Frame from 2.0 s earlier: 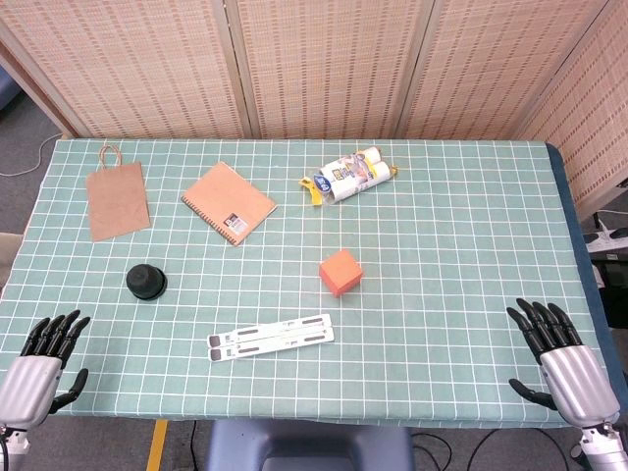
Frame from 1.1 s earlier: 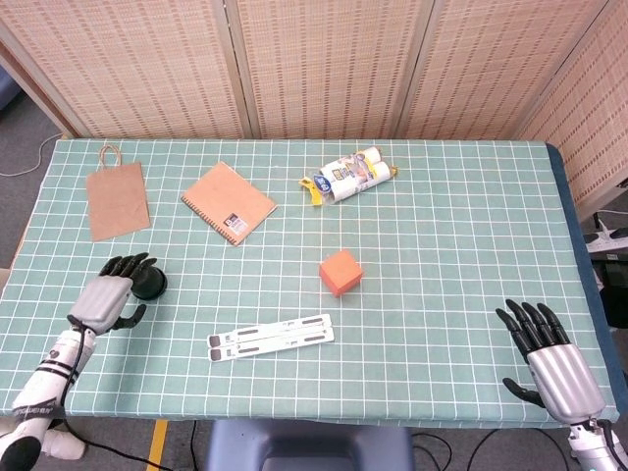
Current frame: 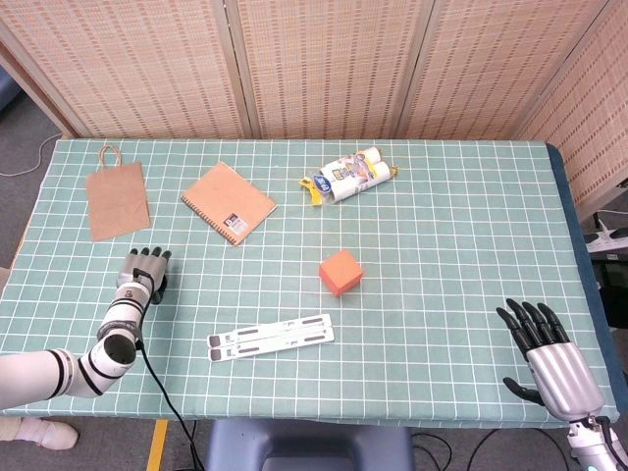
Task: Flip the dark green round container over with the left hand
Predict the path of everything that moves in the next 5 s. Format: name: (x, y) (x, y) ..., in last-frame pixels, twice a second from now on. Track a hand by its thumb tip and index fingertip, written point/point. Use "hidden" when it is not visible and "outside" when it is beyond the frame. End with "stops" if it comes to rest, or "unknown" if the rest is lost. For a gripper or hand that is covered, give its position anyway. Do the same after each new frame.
dark green dice cup cover: (144, 281) (144, 281) (144, 281) (143, 280) (139, 279) (149, 275) (171, 267) (159, 263) (114, 272) (154, 280) (147, 278)
dark round base tray with dice: (149, 284) (149, 284) (149, 284) (148, 283) (143, 282) (154, 279) (180, 271) (168, 266) (120, 276) (161, 285) (153, 282)
left robot hand: (164, 282)/(170, 252) (164, 281)/(172, 256) (162, 280)/(165, 261) (159, 280)/(159, 264) (155, 280)/(154, 265) (159, 284)/(162, 260) (169, 284)/(183, 250) (160, 277)/(173, 245) (130, 278)/(131, 258) (157, 294)/(169, 266) (148, 293)/(159, 261)
right robot hand: (503, 379)/(496, 308) (499, 381)/(491, 311) (499, 381)/(490, 311) (498, 381)/(490, 311) (498, 381)/(490, 311) (498, 382)/(489, 311) stops

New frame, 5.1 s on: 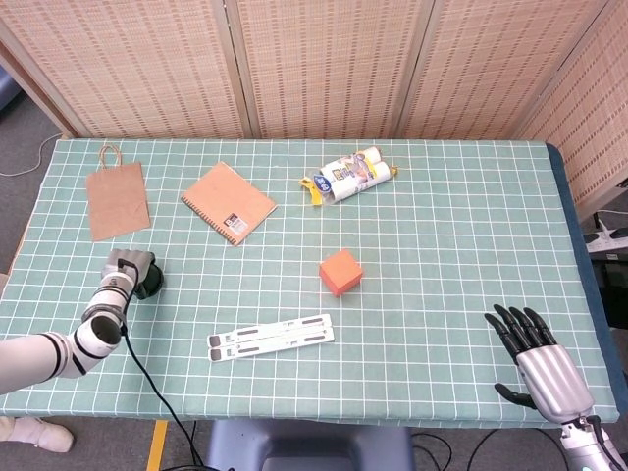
dark green dice cup cover: (142, 277) (143, 279) (142, 279) (142, 279) (142, 279) (142, 278) (143, 276) (138, 271) (105, 267) (95, 272) (96, 274)
left robot hand: (143, 291)/(154, 260) (143, 296)/(154, 259) (142, 296)/(152, 254) (136, 296)/(149, 252) (132, 299)/(145, 252) (133, 298)/(146, 251) (133, 296)/(145, 253) (126, 292)/(137, 248) (97, 287)/(102, 244) (90, 293)/(93, 247) (105, 292)/(111, 248)

